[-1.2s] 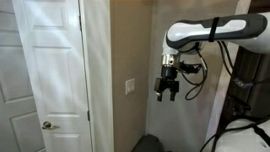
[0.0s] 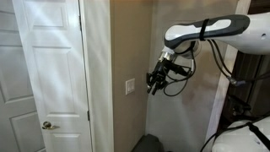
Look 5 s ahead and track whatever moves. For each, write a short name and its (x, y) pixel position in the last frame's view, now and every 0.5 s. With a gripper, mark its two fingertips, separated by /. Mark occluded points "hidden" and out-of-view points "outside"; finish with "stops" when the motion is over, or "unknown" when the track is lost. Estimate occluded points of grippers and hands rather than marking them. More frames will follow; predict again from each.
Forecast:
gripper: (153, 95)/(148, 93) (141, 85)/(141, 85) (135, 82)/(135, 81) (136, 84)/(136, 84) (135, 86)/(135, 86) (132, 89)/(132, 89) (131, 88)/(131, 88) (131, 89)/(131, 89) (129, 92)/(129, 92) (129, 91)/(129, 91) (130, 90)/(130, 90)

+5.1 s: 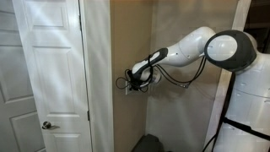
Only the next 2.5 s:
gripper: (130, 90)/(130, 90) (135, 89)/(135, 89) (137, 89)/(137, 89) (145, 91)/(145, 91) (149, 92)/(149, 92) (150, 93)/(148, 90)

